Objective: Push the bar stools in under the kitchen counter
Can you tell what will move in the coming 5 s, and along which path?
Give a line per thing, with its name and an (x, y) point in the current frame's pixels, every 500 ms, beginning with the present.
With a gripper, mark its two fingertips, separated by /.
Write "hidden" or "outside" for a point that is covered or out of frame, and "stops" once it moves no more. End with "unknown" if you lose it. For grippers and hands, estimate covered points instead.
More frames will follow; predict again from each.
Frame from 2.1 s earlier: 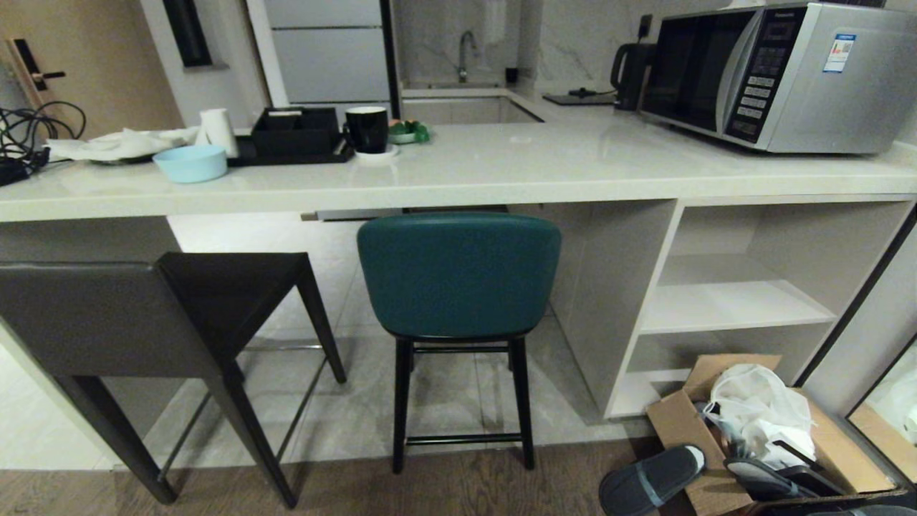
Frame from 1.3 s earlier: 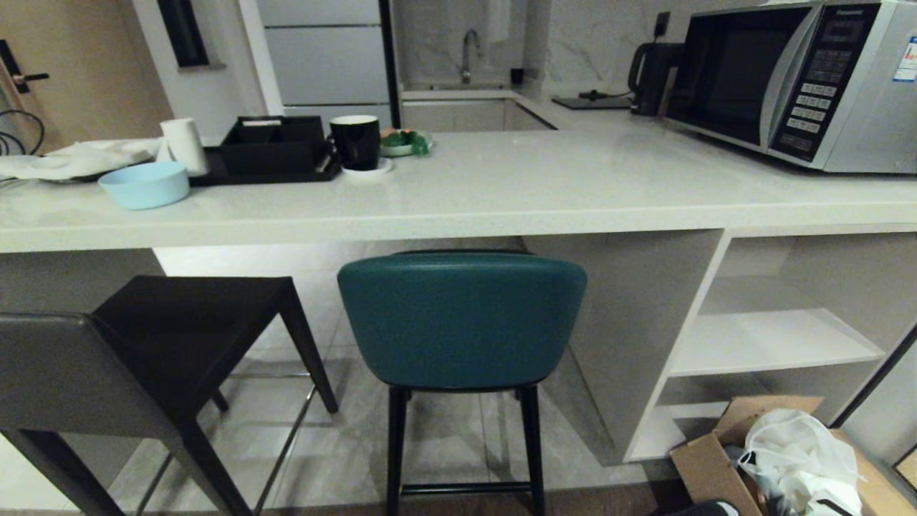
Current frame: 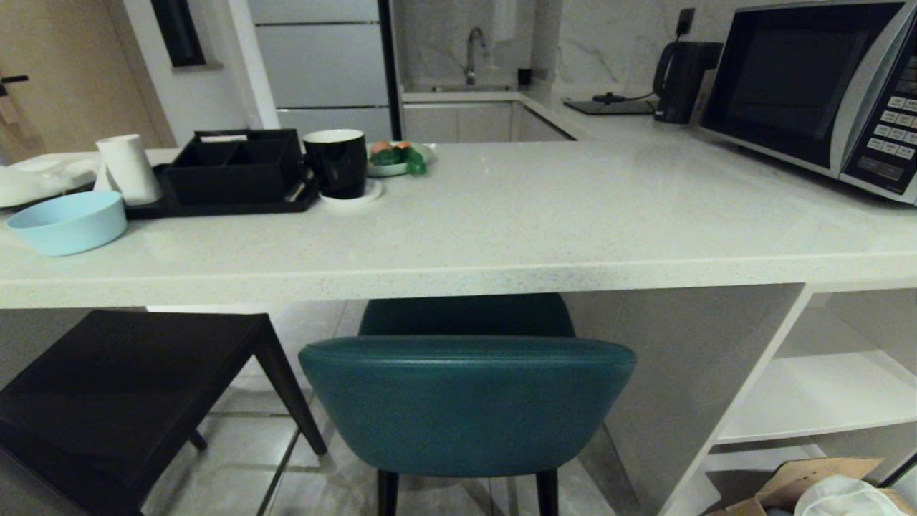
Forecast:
left gripper: outside outside (122, 377)/(128, 386) (219, 391)/(223, 399) (284, 385)/(288, 393) (304, 361)/(307, 369) (316, 341)/(320, 352) (333, 326)/(339, 341) (344, 323)/(355, 341) (346, 329)/(361, 348) (343, 338)/(365, 360)
right gripper: outside outside (822, 446)/(821, 454) (746, 440)/(745, 449) (686, 408)/(685, 416) (656, 368)/(653, 376) (631, 343)/(631, 355) (603, 323)/(607, 343) (584, 320)/(589, 340) (582, 326)/(585, 345) (586, 334)/(584, 356)

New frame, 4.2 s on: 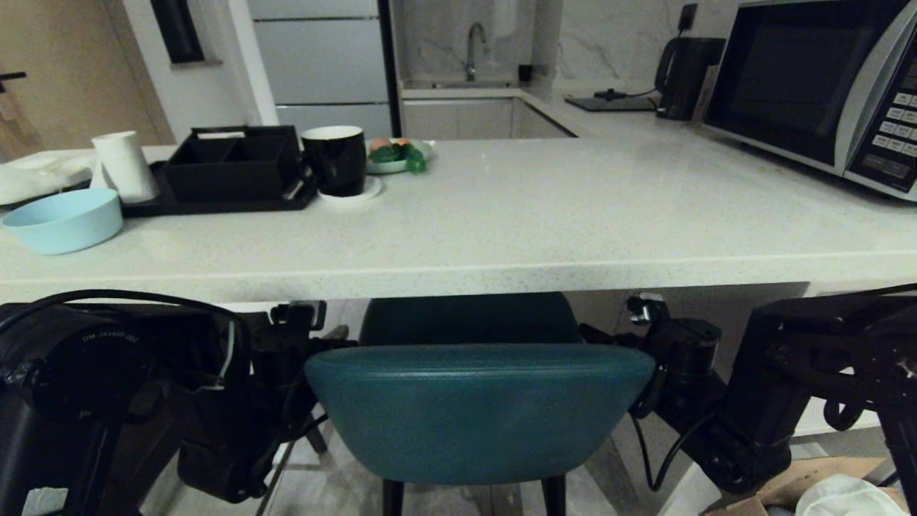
teal padded bar stool: (477, 423) (480, 426) (480, 434) (480, 434) (480, 429) (481, 424) (481, 419) (485, 414) (493, 410) stops
left gripper: (347, 327)/(360, 345) (345, 331)/(362, 349) (341, 343)/(367, 368) (340, 344)/(370, 374) (340, 342)/(371, 374) (342, 345)/(373, 377) (343, 347)/(375, 380) (347, 349)/(379, 382) (357, 338)/(388, 374) (360, 310)/(394, 345) (360, 292)/(394, 324)
right gripper: (579, 325)/(585, 343) (584, 327)/(586, 347) (588, 339)/(583, 363) (590, 346)/(582, 371) (591, 348)/(581, 374) (591, 350)/(580, 376) (592, 352)/(579, 378) (589, 354)/(578, 379) (583, 351)/(575, 376) (593, 326)/(582, 351) (613, 310)/(600, 331)

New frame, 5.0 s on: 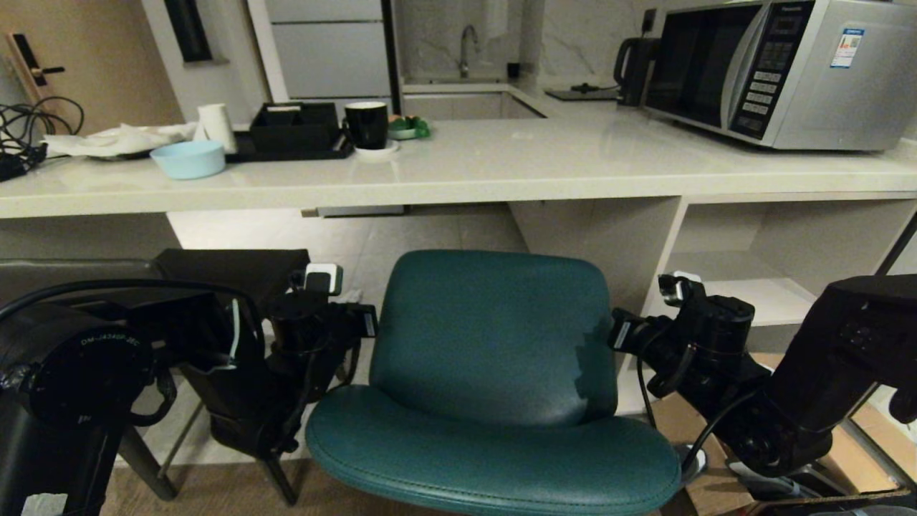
teal padded bar stool: (493, 403) (493, 419) (493, 429) (495, 430) (497, 421) (499, 409) (498, 389) (496, 373) (496, 367) (499, 373) (501, 383)
left gripper: (360, 292)/(394, 324) (368, 300)/(400, 327) (372, 307)/(404, 329) (371, 310)/(402, 334) (375, 299)/(404, 324) (383, 286)/(408, 310) (387, 278)/(410, 301) (391, 272)/(414, 295) (394, 266)/(415, 289) stops
right gripper: (613, 310)/(600, 331) (612, 313)/(600, 335) (611, 316)/(599, 337) (611, 313)/(599, 336) (601, 303)/(588, 324) (589, 293)/(576, 312) (581, 285)/(569, 302) (580, 275)/(567, 293) (583, 264)/(570, 283) stops

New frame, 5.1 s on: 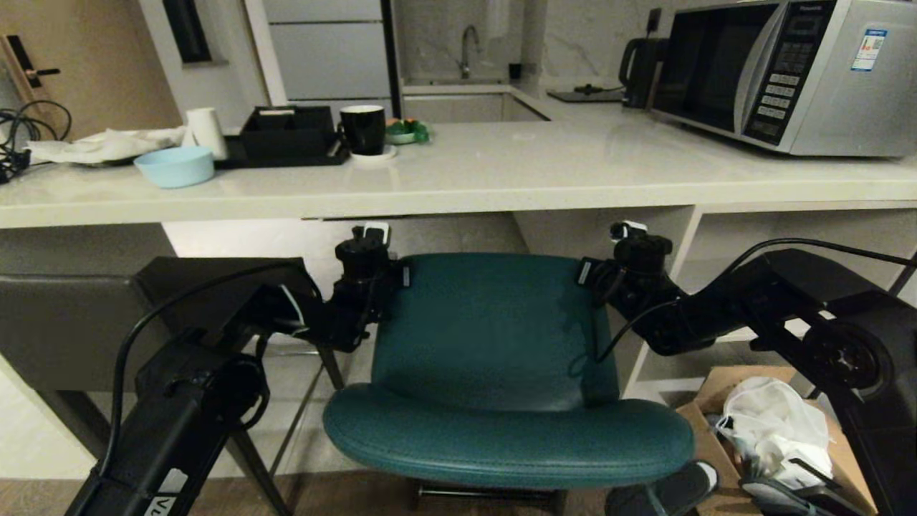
teal padded bar stool: (502, 386) (499, 391) (500, 395) (502, 397) (505, 403) (507, 414) (501, 422) (495, 424) stops
left gripper: (398, 262)/(421, 285) (395, 262)/(418, 284) (393, 271)/(415, 292) (382, 285)/(398, 303) (380, 300)/(400, 319) (380, 310)/(401, 332) (367, 322)/(399, 348) (358, 332)/(390, 359) (349, 342)/(381, 369) (345, 345)/(378, 373) (354, 337)/(388, 364)
right gripper: (583, 259)/(570, 278) (583, 264)/(571, 282) (588, 268)/(576, 286) (617, 274)/(607, 291) (603, 295)/(595, 314) (608, 314)/(596, 334) (603, 327)/(590, 349) (598, 327)/(585, 350) (594, 326)/(581, 349) (592, 325)/(579, 348) (600, 335)/(587, 358)

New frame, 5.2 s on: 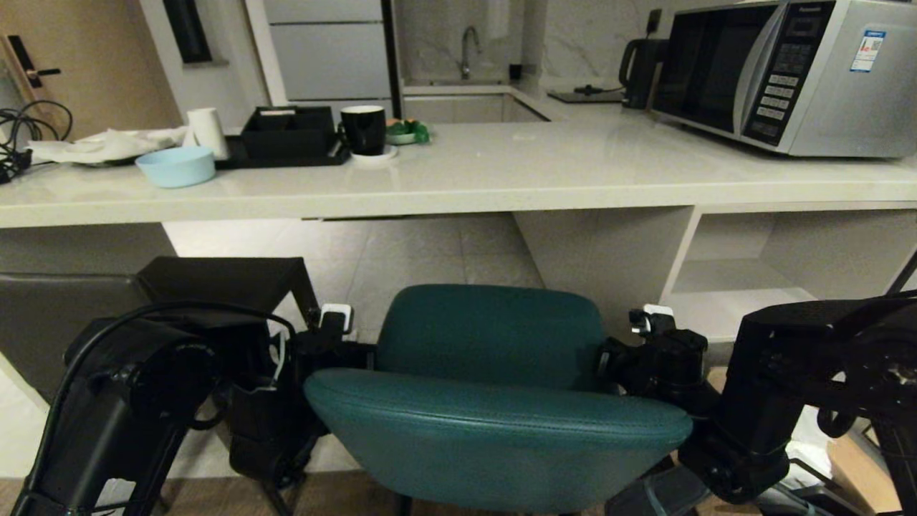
teal padded bar stool: (496, 427) (498, 434) (500, 442) (495, 444) (487, 444) (488, 436) (491, 434) (495, 427) (499, 420) (498, 422) (495, 427)
left gripper: (358, 333)/(393, 360) (366, 324)/(399, 351) (363, 339)/(397, 370) (353, 353)/(387, 386) (342, 363)/(375, 397) (344, 360)/(378, 394) (348, 356)/(381, 390) (354, 339)/(384, 371) (362, 321)/(388, 348) (358, 326)/(387, 353) (350, 330)/(383, 358)
right gripper: (605, 340)/(592, 363) (584, 346)/(571, 374) (586, 336)/(573, 364) (590, 329)/(576, 354) (587, 325)/(572, 350) (587, 329)/(573, 354) (589, 331)/(574, 355) (590, 323)/(575, 346) (590, 314)/(576, 334) stops

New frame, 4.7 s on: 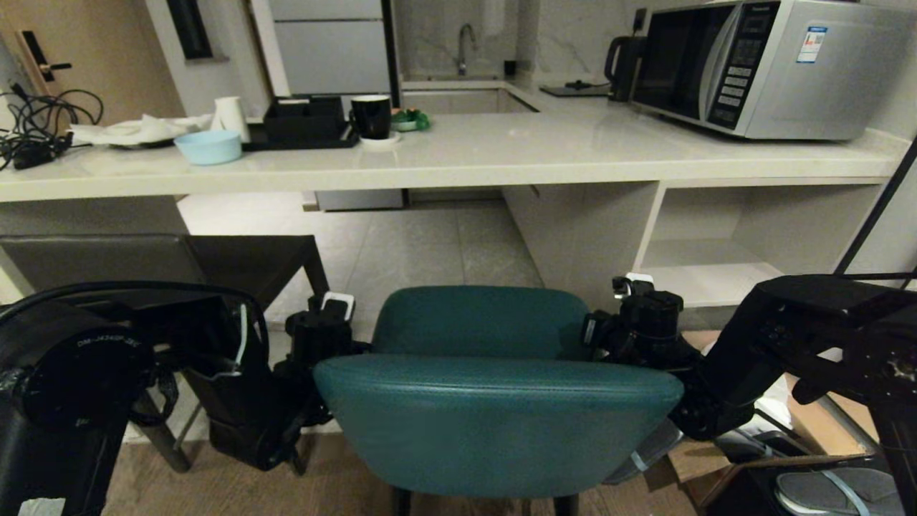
left gripper: (355, 330)/(385, 357) (348, 330)/(381, 359) (348, 325)/(383, 356) (348, 317)/(381, 346) (354, 311)/(384, 338) (359, 303)/(384, 329) (347, 280)/(368, 303) (324, 245)/(340, 264) (299, 192)/(310, 209) (198, 155)/(204, 166) outside
right gripper: (589, 311)/(576, 331) (589, 315)/(576, 335) (589, 333)/(576, 355) (585, 338)/(572, 361) (586, 341)/(573, 365) (584, 343)/(572, 367) (587, 317)/(576, 338) (596, 270)/(588, 287) (646, 184)/(641, 197) (784, 131)/(776, 143) outside

